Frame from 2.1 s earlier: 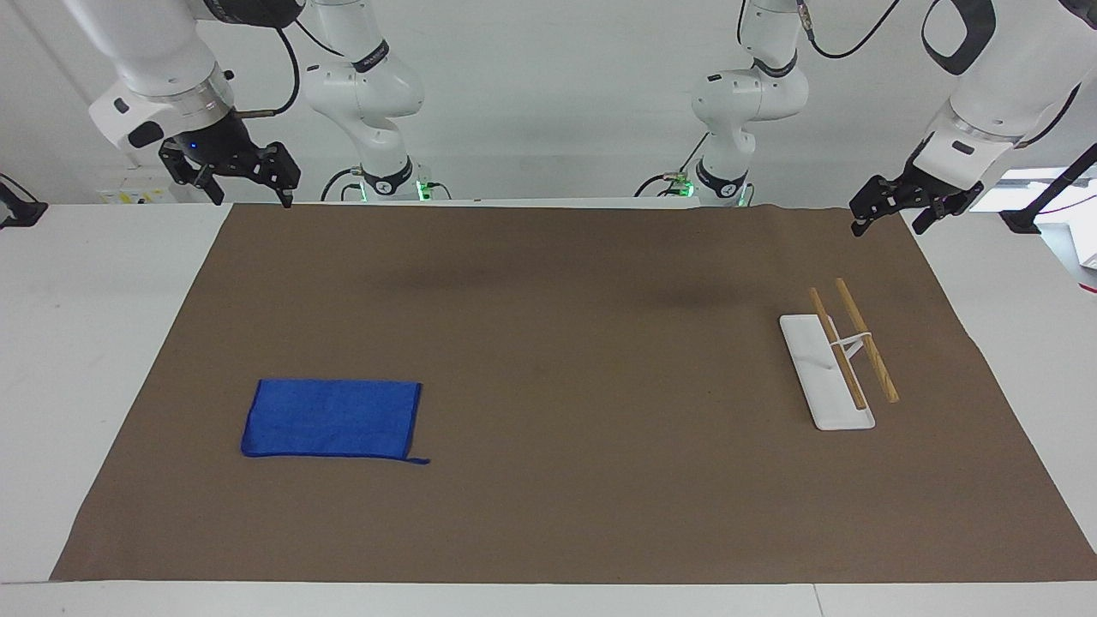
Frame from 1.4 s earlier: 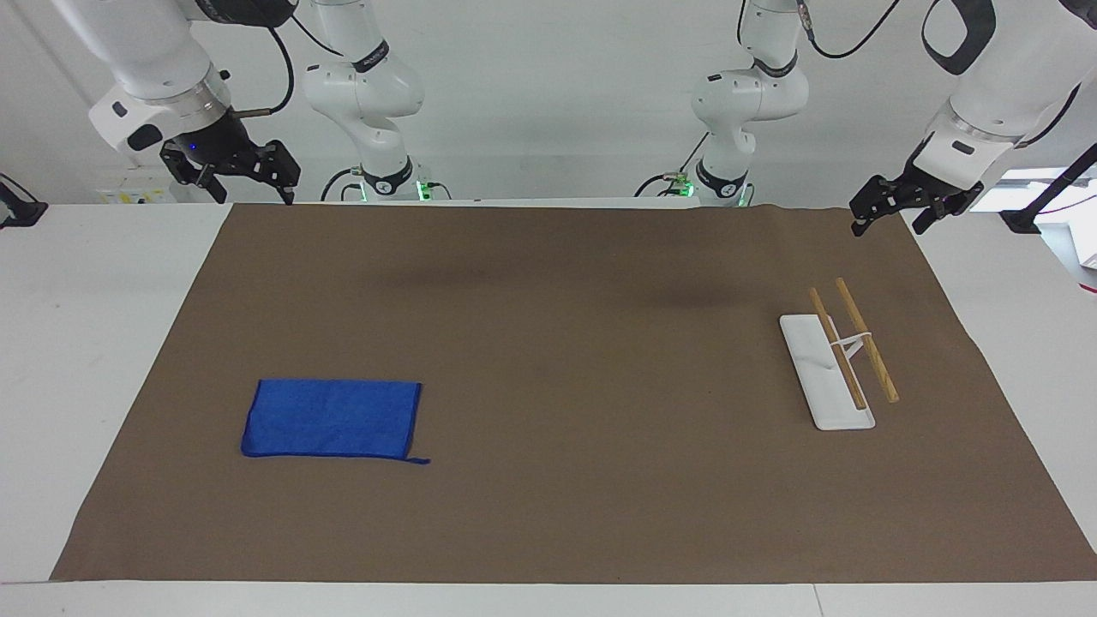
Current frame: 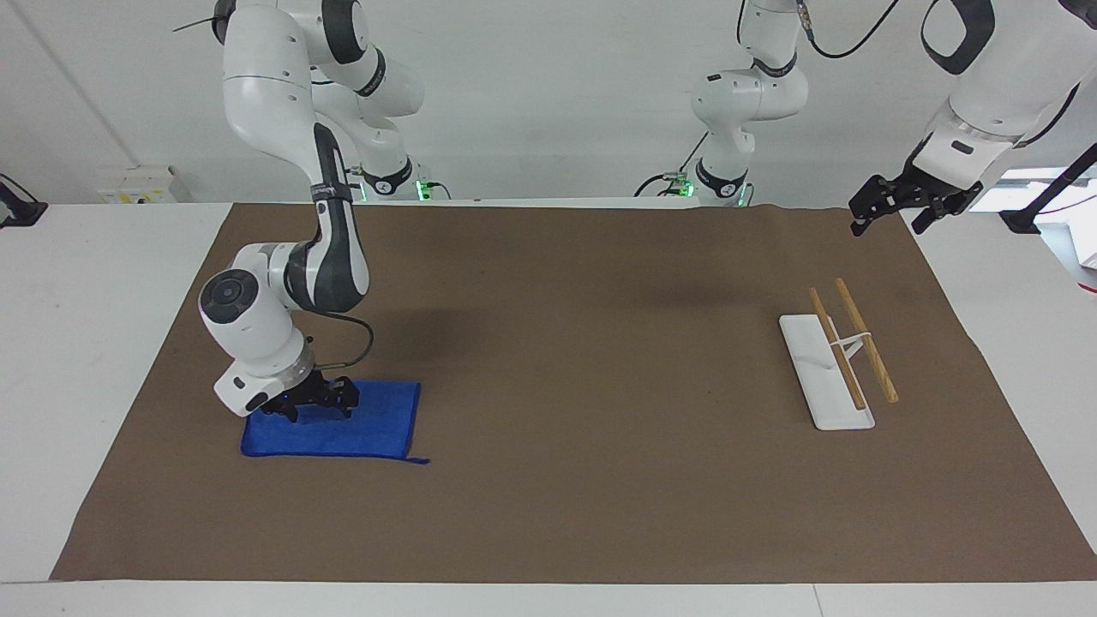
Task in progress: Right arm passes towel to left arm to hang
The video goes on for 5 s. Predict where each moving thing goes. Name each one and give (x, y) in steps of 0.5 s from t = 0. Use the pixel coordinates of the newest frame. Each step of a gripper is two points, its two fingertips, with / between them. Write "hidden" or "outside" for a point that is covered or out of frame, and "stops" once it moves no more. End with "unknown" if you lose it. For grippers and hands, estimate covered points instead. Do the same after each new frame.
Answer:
blue towel: (333, 418) (333, 418) (335, 416) (346, 408) (401, 360) (520, 309) (573, 284) (580, 282) stops
robot's left gripper: (861, 231)/(917, 228) (861, 231)/(917, 228) (861, 231)/(917, 228) (851, 217)/(905, 215) (820, 222)/(862, 198) (724, 263)/(743, 228) (667, 288)/(670, 248) (644, 282)/(646, 248) (627, 288)/(630, 261) (626, 280)/(627, 272) (627, 277)/(627, 276)
robot's right gripper: (296, 418)/(346, 414) (302, 414)/(348, 410) (318, 414)/(333, 412) (328, 397)/(332, 397) (393, 343)/(397, 343) (509, 295)/(512, 296) (560, 271)/(562, 273) (572, 271)/(575, 273) stops

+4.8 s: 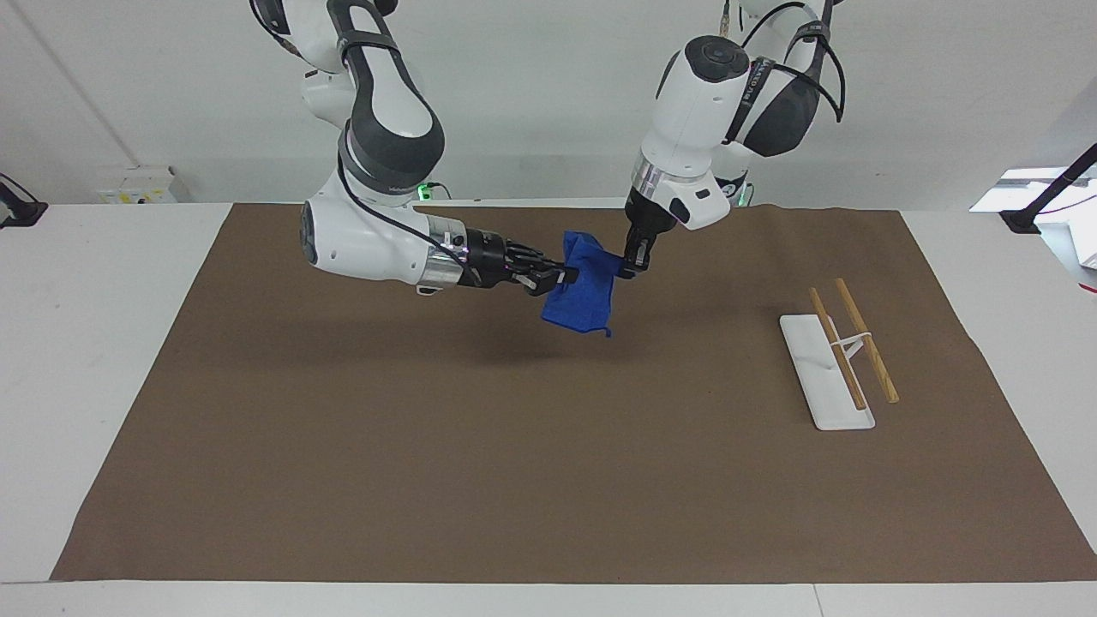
blue towel: (583, 283) (584, 294) (630, 311) (723, 317) (775, 335) (802, 349) (845, 366) (864, 365) (876, 367) (877, 370) (884, 381)
robot's left gripper: (627, 277)/(627, 276) (638, 279)/(638, 278) (679, 269)/(679, 268) (759, 267)/(759, 265) (823, 274)/(823, 273) (869, 307)/(869, 306) (949, 315)/(949, 314) (970, 320)/(970, 319) (985, 329)/(985, 328) (986, 333)/(986, 332) (991, 352)/(992, 351)
robot's right gripper: (572, 272)/(575, 275) (560, 271)/(578, 282) (440, 327)/(487, 327) (258, 300)/(322, 305) (209, 200)/(275, 206) (222, 207)/(288, 211) (227, 211)/(292, 215) (226, 212)/(290, 216) (208, 210)/(272, 217) (207, 211)/(271, 216) (194, 208)/(257, 214)

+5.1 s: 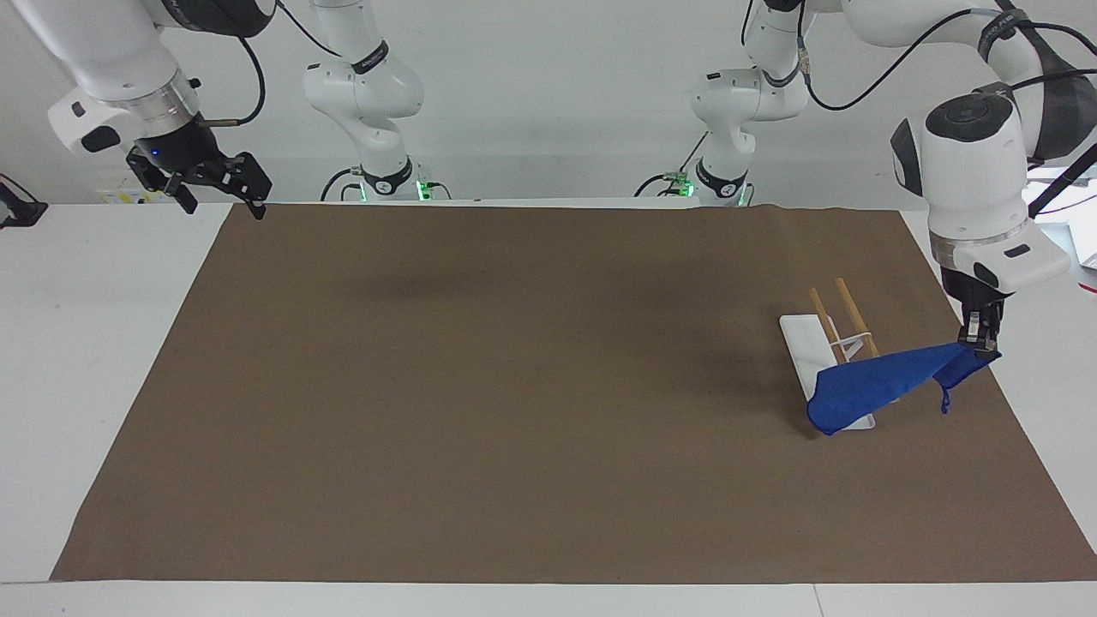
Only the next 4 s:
blue towel: (886, 384) (892, 379) (880, 379) (876, 379) (861, 386) (853, 391) stops
robot's left gripper: (991, 354)/(991, 353) (999, 340)/(999, 340) (973, 328)/(973, 328) (967, 325)/(967, 325) (966, 340)/(964, 330) (990, 326)/(985, 293) (899, 301)/(917, 263) (839, 243)/(882, 216) (850, 210)/(910, 203)

